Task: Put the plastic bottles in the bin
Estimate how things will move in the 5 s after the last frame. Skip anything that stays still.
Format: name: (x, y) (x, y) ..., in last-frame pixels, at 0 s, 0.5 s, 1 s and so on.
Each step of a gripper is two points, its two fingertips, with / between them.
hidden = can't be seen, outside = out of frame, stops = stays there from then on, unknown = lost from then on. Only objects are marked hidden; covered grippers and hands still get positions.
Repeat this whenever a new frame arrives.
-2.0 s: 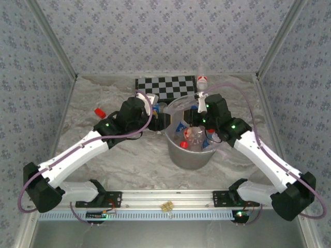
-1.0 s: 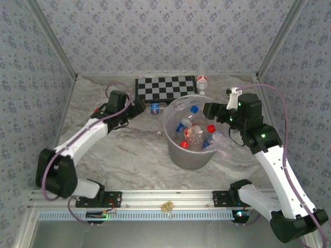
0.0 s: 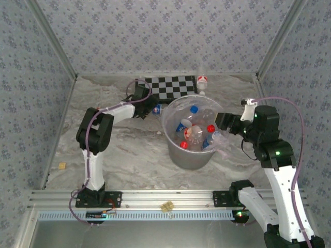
clear bottle with blue label and cap: (156, 109) (150, 103) (141, 95) (157, 97) (178, 100) (189, 113) (183, 119) stops
robot's left gripper: (147, 112)/(155, 103) (141, 102)/(148, 96) (127, 87)/(135, 84) (149, 84)/(155, 83) (151, 84)/(161, 82) (147, 102)/(158, 100) (148, 101)/(160, 100) (151, 103)/(162, 101) (151, 102)/(163, 101) (149, 102)/(161, 101) (139, 97)/(153, 96)
robot's right gripper: (218, 115)/(233, 117) (217, 108)/(231, 109) (172, 96)/(182, 93) (150, 100)/(159, 97) (169, 99)/(177, 98) (185, 119)/(193, 121) (185, 117)/(196, 119) (180, 127)/(185, 127) (187, 112)/(191, 113) (191, 111)/(200, 112) (219, 129)/(236, 134)

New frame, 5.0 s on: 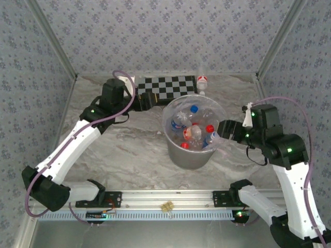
clear bottle with blue label and cap: (182, 120) (172, 116) (153, 113) (138, 110) stops
clear bottle with red-white label and white cap: (202, 80) (202, 80) (202, 80) (202, 80) (202, 80) (203, 79) (210, 78) (213, 68) (183, 73) (154, 93) (149, 104)
grey bin with plastic liner: (193, 131) (185, 128) (167, 121) (153, 116) stops
robot's left gripper: (140, 98)/(154, 97) (99, 109)/(115, 103) (77, 133)/(93, 123) (86, 124)/(100, 114) (104, 111)/(115, 104) (111, 114)/(122, 108) (111, 113)/(122, 107) (114, 112)/(125, 106) (119, 111)/(128, 106) stops
robot's right gripper: (220, 127)/(237, 131) (200, 129)/(213, 132) (168, 109)/(181, 111) (212, 81)/(227, 86) (202, 84)/(213, 88) (199, 79)/(207, 85) (206, 82)/(211, 85) (216, 69)/(221, 71) (188, 70)/(193, 70) (154, 99)/(160, 99) (154, 99)/(163, 98)

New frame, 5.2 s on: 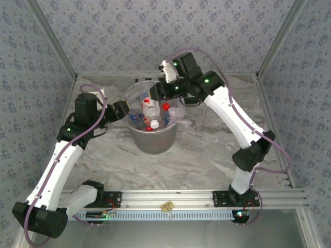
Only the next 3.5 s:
clear bottle with blue label and cap: (138, 111) (138, 112) (146, 111) (157, 109) stops
clear bottle with red-white label and white cap: (150, 106) (148, 110) (156, 108) (165, 107) stops
grey bin with plastic liner: (153, 116) (153, 116) (161, 116) (172, 115) stops
robot's left gripper: (118, 110)/(128, 106) (121, 108)/(130, 104) (125, 108)/(134, 104) (143, 107)/(155, 104) (98, 99)/(119, 97) (81, 135)/(100, 129) (90, 121)/(107, 117) (91, 120)/(109, 118)
robot's right gripper: (150, 96)/(157, 94) (146, 106)/(151, 104) (163, 89)/(172, 86) (213, 95)/(226, 97) (222, 120)/(241, 124) (232, 125)/(250, 132) (228, 120)/(245, 124) (226, 118)/(244, 121)

